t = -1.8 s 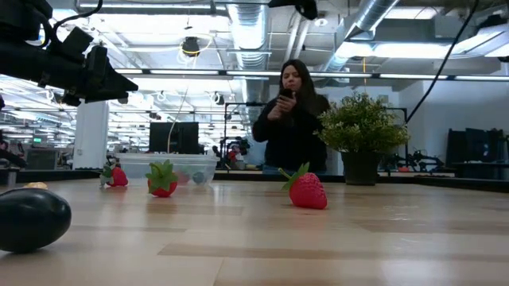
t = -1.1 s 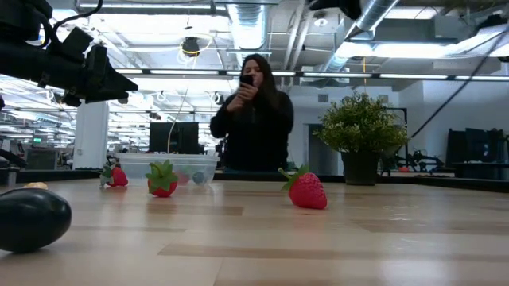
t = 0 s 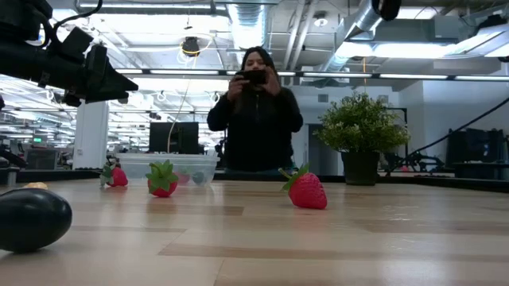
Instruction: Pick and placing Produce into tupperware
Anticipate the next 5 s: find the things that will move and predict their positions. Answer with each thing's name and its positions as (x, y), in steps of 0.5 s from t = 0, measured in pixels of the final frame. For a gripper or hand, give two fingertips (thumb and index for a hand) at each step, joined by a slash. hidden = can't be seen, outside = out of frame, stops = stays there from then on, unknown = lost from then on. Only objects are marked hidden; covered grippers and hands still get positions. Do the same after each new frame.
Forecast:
black smartphone: (252, 77) (259, 71) (259, 69) (251, 65) (246, 64) stops
hand on the left: (239, 84)/(242, 76) (245, 78)/(248, 68) (246, 76)/(248, 65) (238, 71)/(240, 61) (232, 70)/(235, 60) stops
hand on the right: (263, 85)/(266, 68) (267, 80)/(271, 63) (268, 78)/(271, 60) (261, 74)/(264, 56) (257, 73)/(259, 56) stops
robot's right gripper: outside (321, 11)/(319, 28) (319, 29)/(315, 59) (312, 26)/(309, 56) (319, 31)/(313, 58) (321, 98)/(309, 112) (322, 160)/(311, 162) (317, 178)/(311, 179) (312, 184)/(308, 182) (306, 182)/(303, 181) (315, 212)/(309, 205)

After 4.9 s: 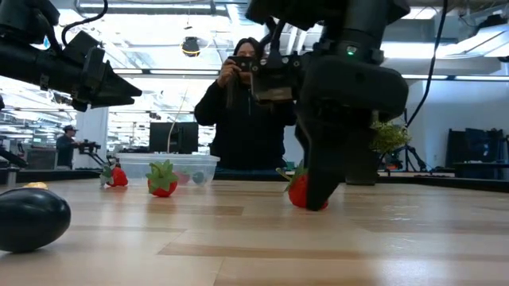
red toy strawberry: (306, 191) (306, 191) (304, 190) (288, 165) (266, 128) (243, 91) (208, 46) (193, 55) (189, 102) (188, 122) (193, 125)
robot's right gripper: (315, 211)/(310, 205) (312, 213)/(307, 206) (310, 210)/(308, 205) (310, 208)/(308, 204) (310, 191)/(308, 188) (244, 98)/(247, 101) (200, 45)/(207, 50) (192, 61)/(200, 66) (175, 105)/(185, 109) (185, 126)/(195, 129) (186, 126)/(196, 130)

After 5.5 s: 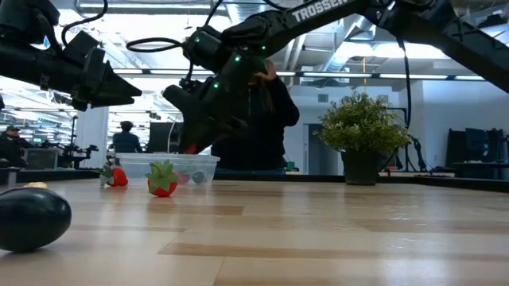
red toy strawberry: (188, 147) (185, 172) stops
robot's right gripper: (181, 149)/(192, 153) (184, 164)/(196, 166) (183, 163)/(200, 166) (186, 116)/(201, 122) (233, 68)/(243, 78) (262, 58)/(267, 65) (306, 90)/(312, 99) (320, 115)/(327, 122) (315, 111)/(324, 118) stops

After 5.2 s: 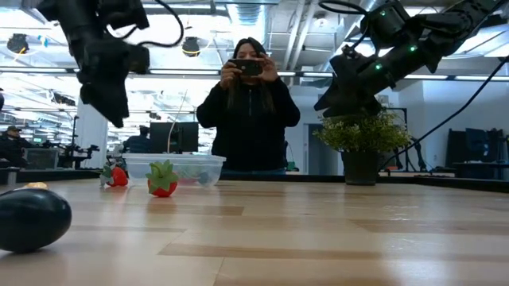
red toy strawberry: (115, 176) (115, 176) (115, 176) (115, 176) (115, 176) (115, 176) (115, 177) (107, 176) (126, 144) (150, 131) (175, 118)
robot's left gripper: (124, 127)/(128, 118) (119, 143)/(122, 140) (104, 158)/(107, 158) (109, 170)/(113, 171) (113, 180)/(118, 183) (116, 180)/(120, 182) (116, 180)/(118, 182) (108, 181)/(111, 180) (127, 148)/(129, 146) (167, 118)/(171, 116) (175, 121)/(179, 120)

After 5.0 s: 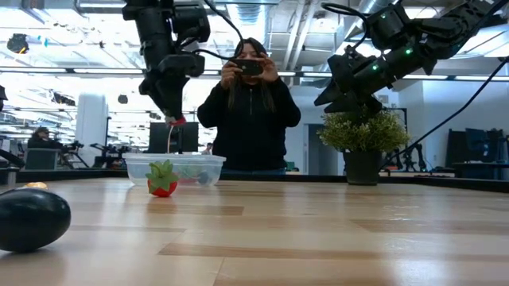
red toy strawberry: (175, 118) (176, 136) (173, 165) (171, 170) (170, 174) stops
robot's left gripper: (175, 121)/(179, 120) (176, 137)/(179, 136) (172, 161)/(175, 161) (172, 167)/(176, 168) (171, 167)/(175, 168) (180, 128)/(184, 127) (183, 88)/(186, 76) (172, 69)/(157, 41) (174, 111)/(148, 105) (193, 151)/(163, 151) (186, 155)/(152, 159)
robot's right gripper: (314, 104)/(325, 112) (314, 104)/(324, 111) (314, 104)/(324, 111) (314, 104)/(325, 112) (314, 104)/(325, 112) (314, 104)/(324, 112) (311, 96)/(321, 103) (310, 94)/(320, 102) (307, 90)/(317, 99) stops

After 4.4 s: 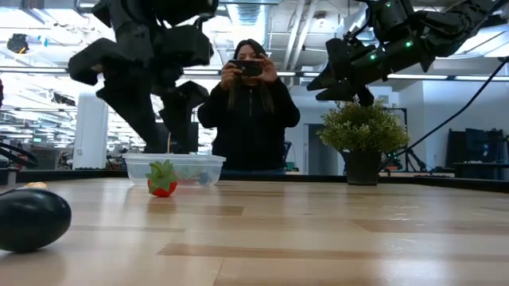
red toy strawberry: (162, 180) (162, 180) (141, 182) (132, 183) (133, 182) (134, 182) (135, 181) (136, 180) (141, 173) (158, 146) (185, 108)
robot's left gripper: (188, 148)/(159, 146) (187, 155)/(152, 158) (180, 174)/(143, 179) (170, 177)/(134, 181) (147, 185)/(112, 187) (144, 193)/(109, 196) (139, 194)/(122, 195) (139, 194)/(121, 195) (142, 184)/(129, 184) (158, 158)/(149, 157) (186, 114)/(183, 114)
robot's right gripper: (307, 89)/(316, 99) (307, 88)/(316, 98) (307, 88)/(316, 98) (307, 89)/(316, 98) (307, 89)/(316, 98) (307, 88)/(316, 98) (307, 88)/(316, 98) (307, 88)/(316, 98) (307, 88)/(316, 97) (305, 79)/(314, 88) (306, 79)/(315, 88)

